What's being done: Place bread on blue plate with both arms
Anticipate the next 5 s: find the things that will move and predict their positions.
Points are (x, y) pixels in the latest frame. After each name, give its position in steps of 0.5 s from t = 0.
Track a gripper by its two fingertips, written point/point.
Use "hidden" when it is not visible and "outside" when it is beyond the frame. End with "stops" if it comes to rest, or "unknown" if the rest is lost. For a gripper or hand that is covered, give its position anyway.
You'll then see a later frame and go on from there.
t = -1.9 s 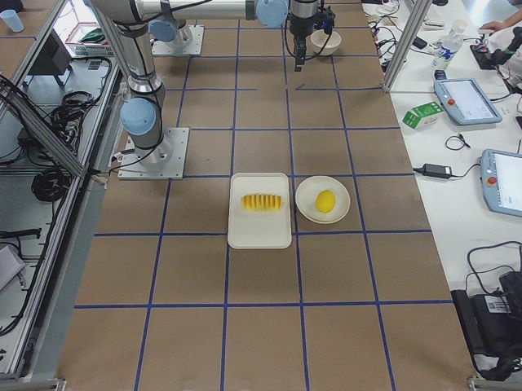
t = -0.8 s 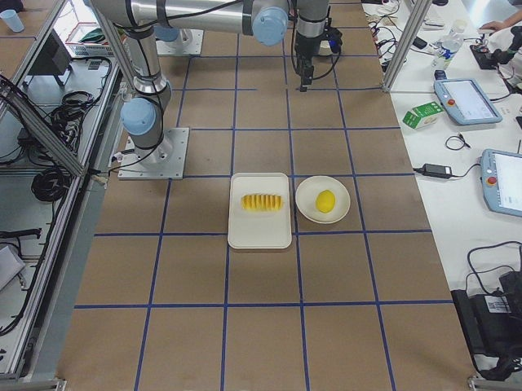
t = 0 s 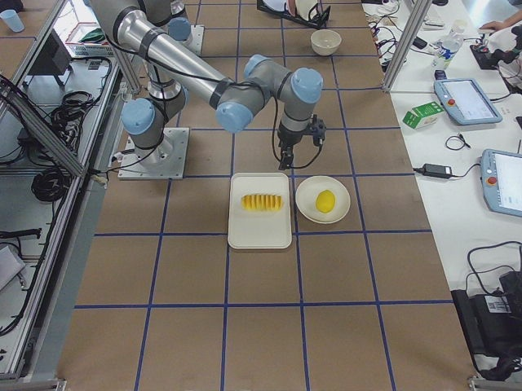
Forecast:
robot's right gripper: (282, 147)/(282, 169) (268, 173)/(268, 194) (261, 187)/(260, 206) (258, 192)/(257, 212) (257, 196)/(257, 213) (257, 203)/(257, 207) (260, 200)/(260, 204) stops

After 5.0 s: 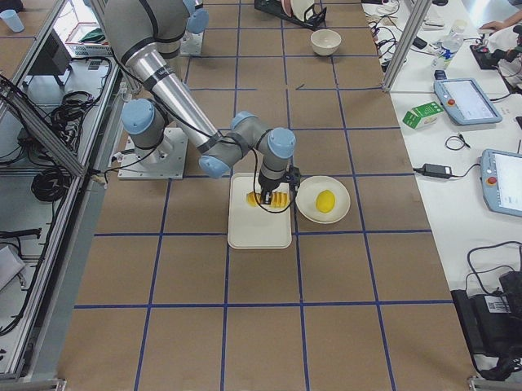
ridged yellow bread: (268, 199) (269, 188) (274, 172) (286, 151) (295, 135) (299, 125) (300, 111) (296, 97) (288, 89) (280, 82) (282, 84)
blue plate: hidden hidden hidden hidden (295, 49) (289, 54) (286, 68) (286, 83) stops
robot's left gripper: outside outside outside (282, 14)/(282, 14) (278, 55)/(278, 55) (274, 66)/(274, 66) (271, 59)/(281, 62) (275, 31)/(289, 37) outside/(277, 7) outside outside
robot's right gripper: (263, 200)/(263, 203) (264, 190)/(264, 193) (267, 174)/(266, 177) (283, 147)/(283, 150) (291, 140)/(291, 143) (296, 123)/(296, 125) (294, 112)/(294, 115) (292, 91)/(292, 94) (282, 78)/(282, 80) (274, 82)/(274, 84) (285, 71)/(284, 82)

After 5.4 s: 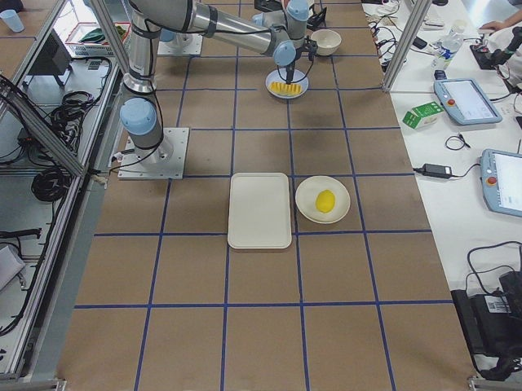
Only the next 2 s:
robot's right gripper: (289, 68)/(288, 83) (293, 66)/(292, 82) (294, 51)/(294, 68) stops

